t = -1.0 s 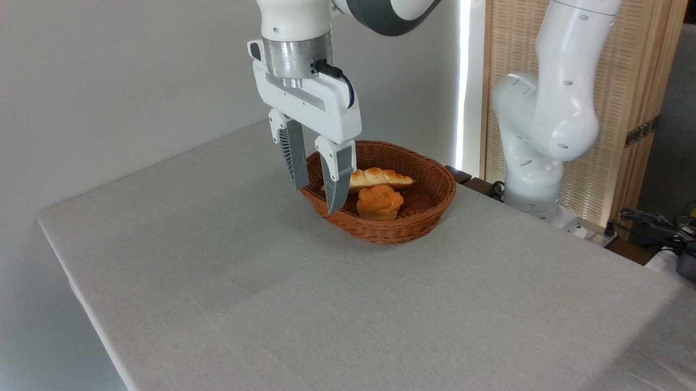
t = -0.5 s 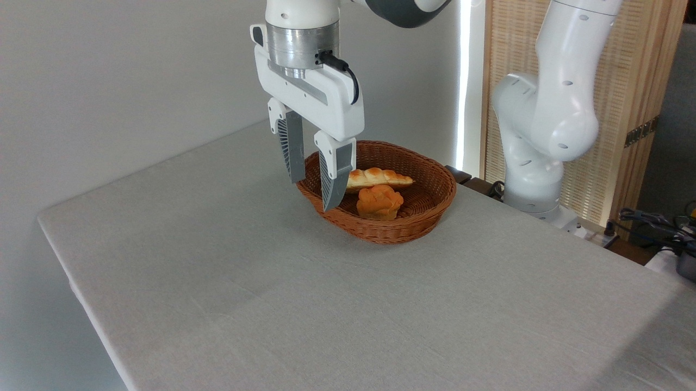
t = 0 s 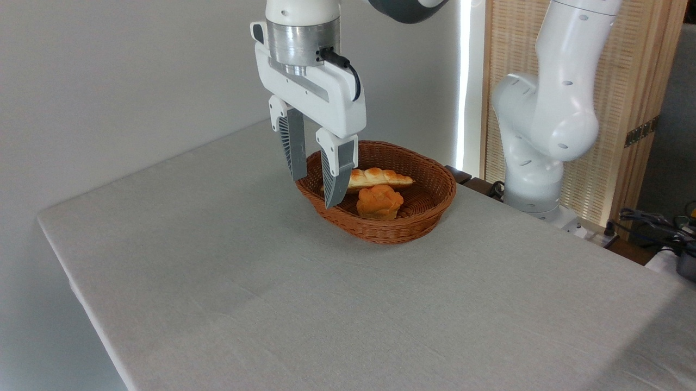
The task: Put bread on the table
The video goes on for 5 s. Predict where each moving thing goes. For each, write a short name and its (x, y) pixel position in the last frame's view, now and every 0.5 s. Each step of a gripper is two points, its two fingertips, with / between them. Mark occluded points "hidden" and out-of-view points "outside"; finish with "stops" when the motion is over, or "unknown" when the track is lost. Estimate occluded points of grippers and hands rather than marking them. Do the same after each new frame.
robot gripper: (329, 207)/(297, 179) (330, 207)/(297, 179) (339, 210)/(301, 184) (342, 212)/(304, 186) (347, 210)/(310, 184) (343, 198)/(317, 171) (345, 187)/(335, 159) (348, 181)/(353, 152) (347, 188)/(354, 159) stops

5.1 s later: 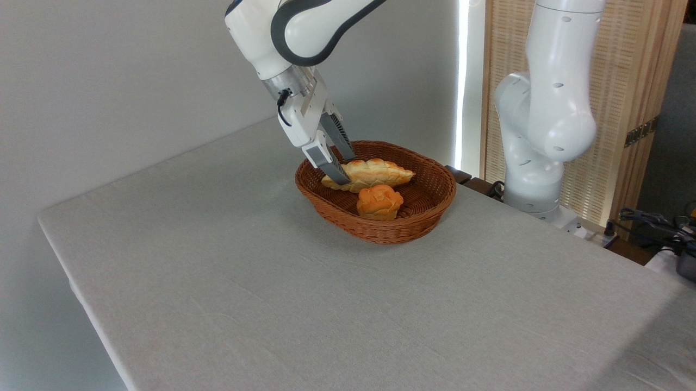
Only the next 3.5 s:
braided bread loaf: (369, 175) (369, 173) (367, 171) (360, 159) (313, 180) (276, 200) (275, 217) (272, 220)
robot gripper: (345, 184)/(351, 160) (346, 179)/(349, 161) (346, 175)/(347, 161) (338, 160)/(339, 147) (293, 178)/(294, 164) (257, 196)/(258, 178) (260, 207)/(259, 179) (278, 201)/(258, 177)

